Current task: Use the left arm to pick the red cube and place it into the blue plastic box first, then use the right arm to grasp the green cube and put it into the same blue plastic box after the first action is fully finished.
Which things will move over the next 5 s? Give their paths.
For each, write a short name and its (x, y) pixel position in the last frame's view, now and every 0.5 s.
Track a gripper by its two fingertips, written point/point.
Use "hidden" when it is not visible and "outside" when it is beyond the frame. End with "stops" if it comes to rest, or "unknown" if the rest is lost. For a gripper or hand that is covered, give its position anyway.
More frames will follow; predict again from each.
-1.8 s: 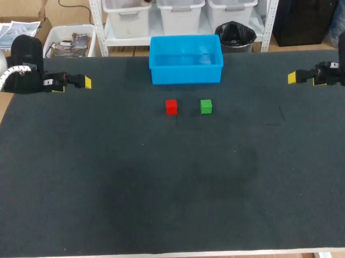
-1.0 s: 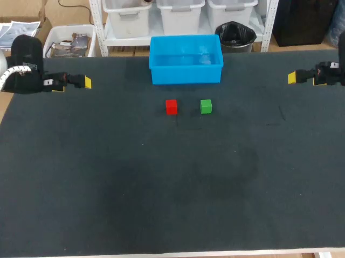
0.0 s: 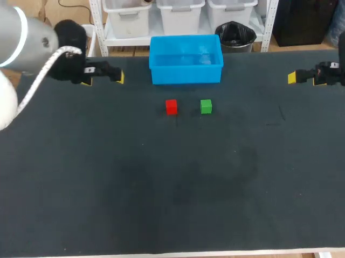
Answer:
left gripper: (123, 79)/(92, 83) (143, 80)/(108, 82) (162, 81)/(127, 83) (171, 80)/(136, 82) (181, 79)/(145, 81) (182, 77)/(147, 80) (182, 79)/(147, 82) (183, 82)/(148, 86) (183, 90)/(150, 93) (187, 98)/(155, 101) (186, 107)/(155, 108)

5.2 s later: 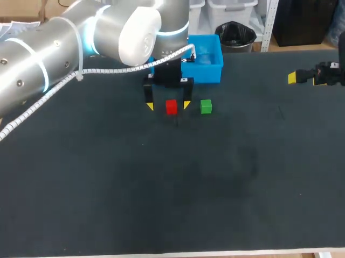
red cube: (171, 107) (171, 107) (171, 107) (171, 95) (170, 83) (172, 62) (174, 43) (175, 28) (174, 23) (172, 31) (171, 39)
left gripper: (184, 109)/(153, 110) (183, 113)/(153, 115) (183, 112)/(155, 114) (180, 101)/(159, 102) (177, 89)/(162, 89) (179, 69)/(167, 70) (182, 49)/(170, 51) (183, 32)/(171, 37) (183, 25)/(172, 31) (181, 33)/(171, 40) (180, 38)/(170, 46)

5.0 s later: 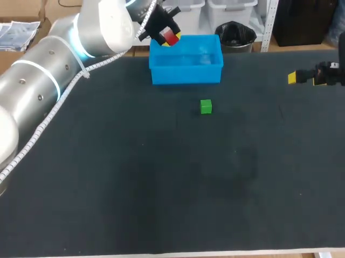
red cube: (170, 38) (175, 55) (178, 63) stops
left gripper: (180, 38)/(170, 46) (185, 29)/(163, 41) (183, 29)/(154, 39) (171, 40)/(142, 43) (160, 60)/(134, 57) (149, 78)/(128, 70) (141, 87)/(122, 78) (140, 90)/(124, 78) (141, 92)/(125, 77) stops
right gripper: (288, 79)/(314, 82) (288, 79)/(314, 82) (288, 79)/(314, 82) (288, 79)/(314, 82) (288, 79)/(314, 82) (288, 79)/(314, 82) (288, 79)/(314, 82) (288, 79)/(314, 82) (288, 79)/(314, 82) (288, 79)/(314, 82) (271, 72)/(298, 74)

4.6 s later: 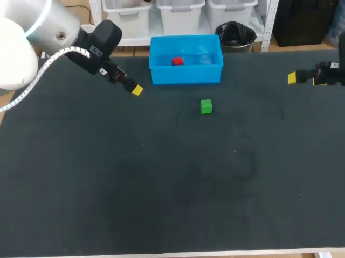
right gripper: (288, 79)/(314, 82) (265, 69)/(292, 71) (242, 59)/(271, 60) (222, 54)/(252, 53) (216, 53)/(249, 50) (206, 55)/(241, 51) (193, 59)/(229, 56) (183, 63)/(219, 62) (186, 75)/(221, 73) (187, 83)/(221, 81) (186, 92)/(219, 90)

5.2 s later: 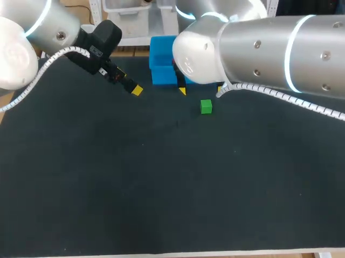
green cube: (206, 106) (206, 106) (206, 106) (206, 106) (206, 106) (207, 102) (210, 93) (215, 79) (220, 62) (226, 48) (228, 36)
right gripper: (185, 95)/(218, 94) (188, 100)/(220, 100) (191, 105)/(222, 105) (193, 108)/(222, 108) (196, 110)/(216, 110) (200, 107)/(214, 107) (204, 99)/(216, 98) (209, 85)/(221, 84) (214, 69)/(226, 67) (219, 54)/(231, 52) (221, 42)/(233, 39)

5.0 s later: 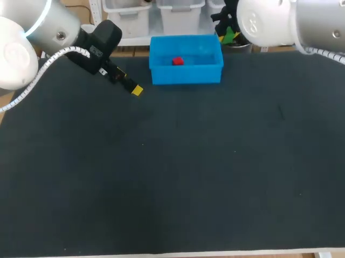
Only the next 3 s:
green cube: (228, 36) (226, 28) (220, 25) (214, 21) (209, 20) (205, 25) (202, 28)
right gripper: (221, 42)/(233, 39) (218, 31)/(229, 29) (213, 27)/(223, 26) (208, 23)/(216, 23) (204, 22)/(211, 22) (201, 26)/(206, 27) (198, 30)/(204, 30)

